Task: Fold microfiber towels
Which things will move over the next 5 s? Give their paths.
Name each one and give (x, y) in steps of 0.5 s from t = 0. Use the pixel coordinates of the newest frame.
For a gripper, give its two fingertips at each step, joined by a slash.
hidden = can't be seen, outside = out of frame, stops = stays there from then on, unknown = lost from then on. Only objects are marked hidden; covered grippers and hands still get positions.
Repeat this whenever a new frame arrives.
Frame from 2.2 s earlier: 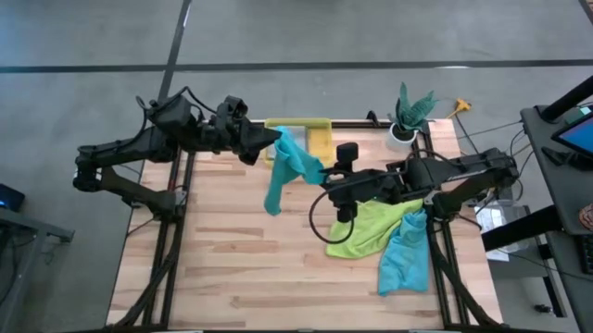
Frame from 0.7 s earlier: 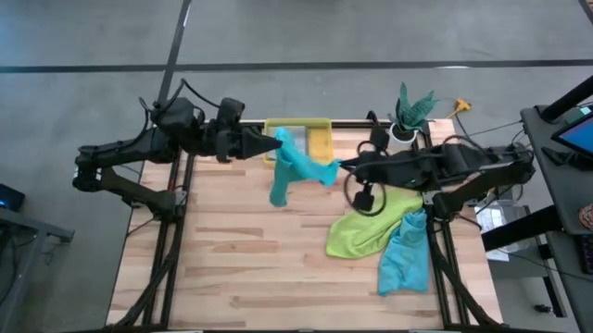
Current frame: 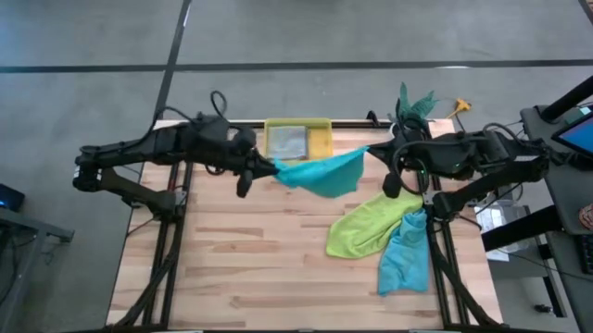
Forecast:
teal microfiber towel: (326, 174) (356, 176) (339, 196) (333, 198) (317, 192) (314, 192) (316, 192) (334, 196) (329, 184) (334, 178) (336, 178)
robot's left gripper: (278, 169)/(278, 170) (267, 175)/(267, 175) (310, 158)/(310, 161) (322, 166)/(326, 179) (320, 161)/(325, 174) (317, 152)/(324, 164) (305, 153)/(312, 165) (312, 155)/(320, 166) (313, 189)/(315, 202) (317, 196)/(319, 209) (324, 195)/(326, 208)
robot's right gripper: (366, 148)/(366, 148) (371, 155)/(371, 155) (353, 169)/(353, 169) (334, 168)/(334, 168) (327, 156)/(327, 156) (317, 163)/(317, 163) (336, 165)/(336, 165) (341, 161)/(341, 161) (343, 152)/(343, 152) stops

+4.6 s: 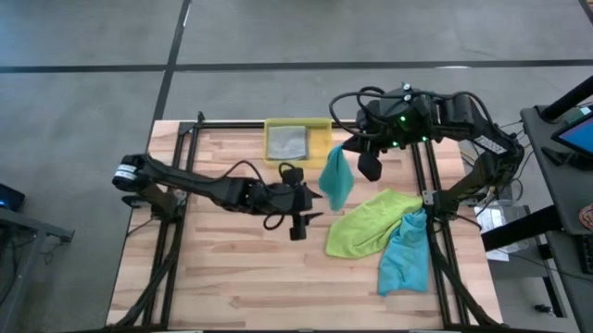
teal microfiber towel: (336, 178) (336, 178) (339, 177) (336, 177) (332, 177) (333, 177) (334, 177) (334, 177) (333, 178) (330, 178) (320, 183)
robot's left gripper: (322, 197)/(323, 211) (323, 193)/(325, 207) (321, 187)/(324, 201) (324, 188)/(327, 202) (327, 185)/(331, 198) (324, 184)/(328, 197) (327, 186)/(329, 193) (328, 190)/(330, 197) (327, 194)/(327, 196) (315, 192)/(315, 192) (271, 182)/(271, 182)

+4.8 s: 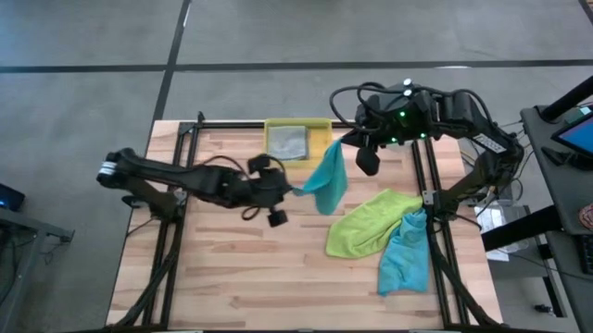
teal microfiber towel: (327, 179) (309, 189) (288, 205) (272, 240) (268, 285) (269, 263) (273, 241) (276, 240) (276, 244) stops
robot's left gripper: (291, 187)/(291, 187) (251, 181)/(251, 181) (231, 192)/(231, 192) (221, 230)/(221, 230) (211, 279)/(211, 279) (214, 242)/(214, 242) (222, 221)/(222, 221) (229, 226)/(229, 226) (231, 242)/(231, 242) (232, 253)/(232, 253) (230, 252)/(230, 252)
robot's right gripper: (341, 140)/(341, 140) (344, 162)/(344, 162) (334, 190)/(334, 190) (313, 244)/(313, 244) (331, 261)/(331, 261) (309, 232)/(309, 232) (309, 197)/(309, 197) (312, 211)/(312, 211) (322, 240)/(322, 240) (320, 247)/(320, 247) (318, 247)/(318, 247)

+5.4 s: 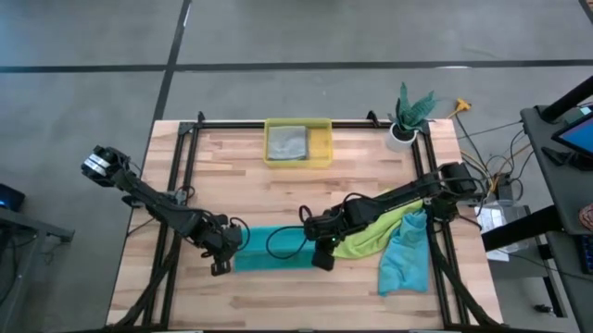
robot's left gripper: (231, 253)/(231, 253) (231, 255)/(231, 255) (229, 256)/(229, 256) (229, 257)/(229, 257) (229, 257)/(229, 257) (230, 260)/(230, 265) (230, 255)/(231, 265) (249, 232)/(250, 242) (251, 224)/(253, 233) (260, 225)/(264, 232) (264, 227)/(269, 234)
robot's right gripper: (317, 250)/(317, 250) (316, 255)/(316, 255) (316, 255)/(316, 255) (315, 256)/(315, 256) (314, 259)/(314, 255) (312, 258)/(314, 251) (309, 250)/(312, 244) (305, 231)/(309, 225) (309, 228)/(313, 223) (312, 240)/(313, 235) (314, 241)/(316, 236)

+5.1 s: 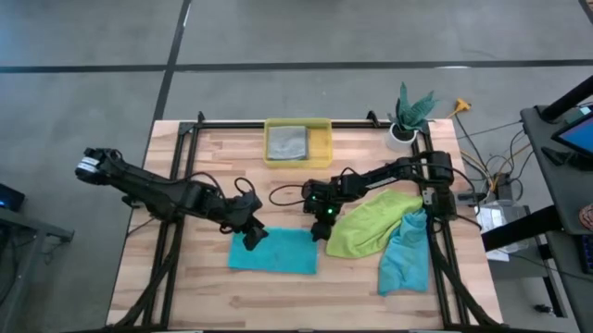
teal microfiber towel: (272, 250) (272, 250) (272, 250) (272, 250) (272, 250) (273, 250) (273, 249) (271, 248) (262, 246) (251, 243) (233, 244)
robot's left gripper: (264, 227)/(268, 234) (263, 229)/(268, 237) (264, 231)/(268, 238) (264, 231)/(268, 238) (264, 231)/(268, 238) (264, 232)/(268, 239) (264, 230)/(268, 237) (264, 228)/(268, 236) (255, 217)/(258, 226) (243, 214)/(245, 224) (234, 201)/(235, 210)
robot's right gripper: (314, 240)/(316, 236) (312, 239)/(314, 234) (310, 233)/(313, 228) (310, 234)/(312, 231) (313, 240)/(315, 236) (313, 240)/(315, 238) (313, 238)/(313, 238) (299, 234)/(299, 234) (277, 227)/(277, 227) (258, 224)/(258, 224) (231, 221)/(231, 221)

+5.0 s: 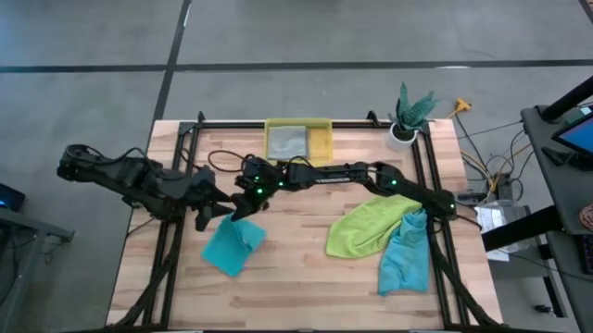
teal microfiber towel: (233, 244) (230, 246) (227, 248) (226, 251) (222, 255) (218, 258) (218, 258) (217, 257) (217, 256) (219, 256) (222, 255)
robot's right gripper: (231, 221)/(231, 221) (225, 225)/(225, 225) (220, 237)/(220, 237) (216, 239)/(216, 239) (209, 240)/(209, 240) (216, 245)/(216, 245) (212, 254)/(214, 252) (211, 264)/(215, 258) (225, 266)/(229, 253) (224, 255)/(228, 245) (238, 259)/(241, 249)

